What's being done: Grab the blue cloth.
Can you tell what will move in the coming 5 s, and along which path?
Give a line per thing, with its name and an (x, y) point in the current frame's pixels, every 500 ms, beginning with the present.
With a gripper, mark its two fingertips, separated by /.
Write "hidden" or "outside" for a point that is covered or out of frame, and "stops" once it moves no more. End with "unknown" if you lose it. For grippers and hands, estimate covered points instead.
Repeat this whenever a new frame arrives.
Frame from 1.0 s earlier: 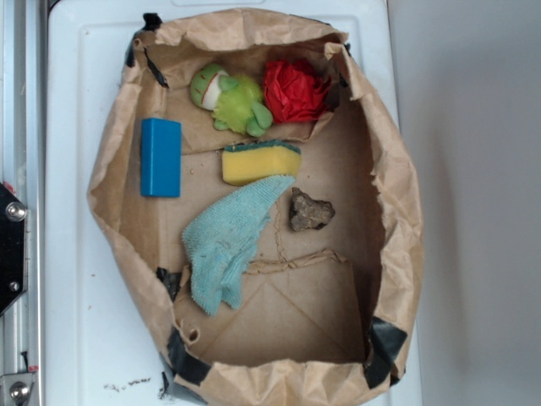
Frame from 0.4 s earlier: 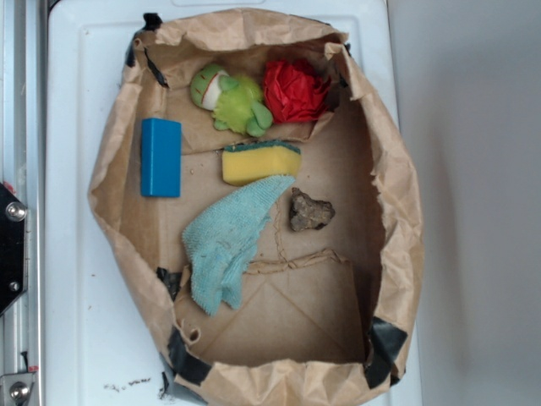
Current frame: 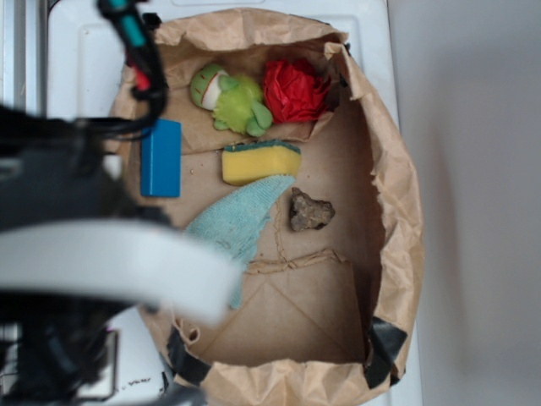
light blue cloth: (230, 239) (230, 239) (230, 239) (230, 239) (230, 239) (230, 239) (230, 239) (230, 239) (223, 243) (220, 246) (221, 255)
black robot gripper: (89, 359)/(72, 211) (189, 303)/(173, 166) (201, 286)/(173, 161) (212, 284)/(175, 166) (243, 288)/(196, 182) (279, 279)/(229, 182) (286, 264)/(241, 170) (279, 257)/(237, 171) (239, 247)/(216, 201) (228, 234)/(219, 214) (238, 233)/(231, 218)

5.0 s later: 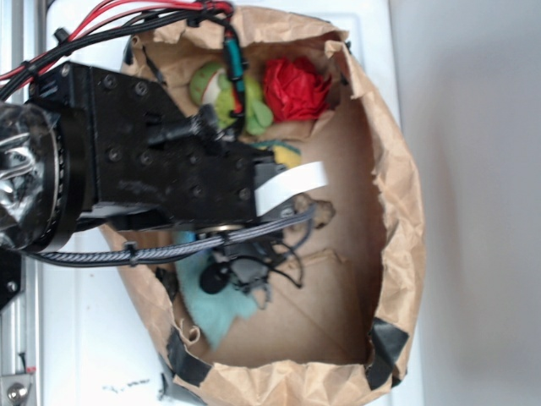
light blue cloth: (221, 255) (218, 255) (218, 255) (217, 255) (213, 255) (215, 257) (215, 257) (215, 258) (215, 258) (238, 250) (260, 242)
black robot gripper: (238, 233)/(231, 218) (241, 222)/(234, 203) (249, 236)/(233, 190) (252, 252)/(226, 175) (230, 258)/(208, 181) (226, 266)/(211, 195) (225, 258)/(214, 206) (225, 250)/(217, 216) (224, 243)/(220, 227) (249, 237)/(245, 220) (275, 231)/(271, 214)

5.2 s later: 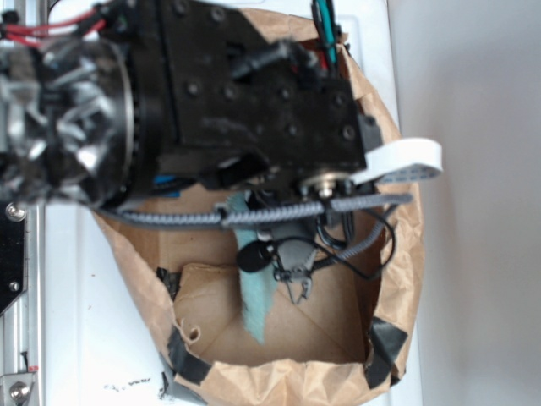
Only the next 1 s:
light blue cloth: (270, 239) (258, 235) (251, 233)
black robot gripper: (285, 228)/(281, 211) (269, 223)/(266, 205) (260, 220)/(256, 201)

